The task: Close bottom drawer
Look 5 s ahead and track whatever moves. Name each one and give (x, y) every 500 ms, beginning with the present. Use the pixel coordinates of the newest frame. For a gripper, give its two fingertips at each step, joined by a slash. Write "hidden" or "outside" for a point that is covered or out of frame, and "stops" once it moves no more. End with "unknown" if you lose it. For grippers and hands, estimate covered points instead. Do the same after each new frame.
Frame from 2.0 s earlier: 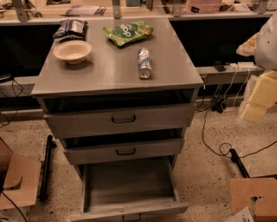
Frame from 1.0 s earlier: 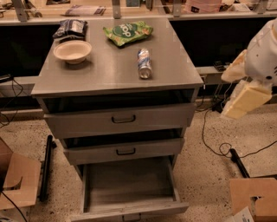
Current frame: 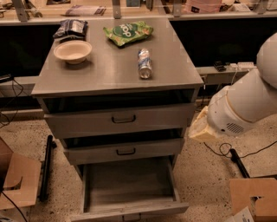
robot gripper with yellow fingers: (191, 127)/(190, 136) (180, 143)/(179, 151) (168, 159)/(168, 165) (159, 172)/(159, 177) (153, 180)/(154, 185) (152, 186)/(153, 190) (148, 197)/(150, 201) (148, 206)/(150, 210) (148, 211)/(150, 215) (148, 213)/(149, 217) (148, 213)/(150, 218)

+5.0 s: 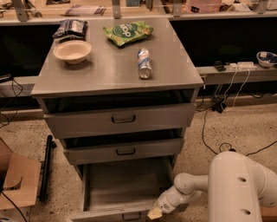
gray drawer with black handle: (129, 190) (129, 189) (129, 189) (129, 188) (129, 187) (128, 186) (128, 185) (128, 185) (128, 185) (128, 184) (128, 182)
robot gripper with yellow fingers: (148, 213)/(150, 218) (147, 212)/(149, 217) (147, 212)/(148, 216) (146, 211)/(147, 216) (146, 210)/(147, 215) (145, 209)/(147, 214) (145, 207)/(146, 212) (144, 207)/(146, 212) (144, 206)/(145, 211) (144, 204)/(145, 209) (143, 202)/(145, 207)

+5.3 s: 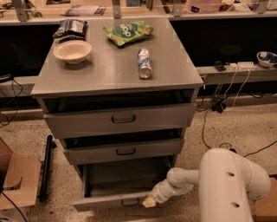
gray drawer with black handle: (128, 182) (128, 180) (127, 179) (127, 177) (127, 173) (127, 173) (127, 172) (127, 171) (127, 169) stops
robot gripper with yellow fingers: (143, 201)/(145, 206) (143, 199)/(144, 203) (143, 196)/(144, 201) (142, 193)/(143, 197) (142, 186)/(143, 190) (141, 185)/(142, 189) (141, 183)/(142, 187) (140, 182)/(142, 186) (140, 179)/(142, 183) (138, 180)/(139, 185) (136, 182)/(135, 188)

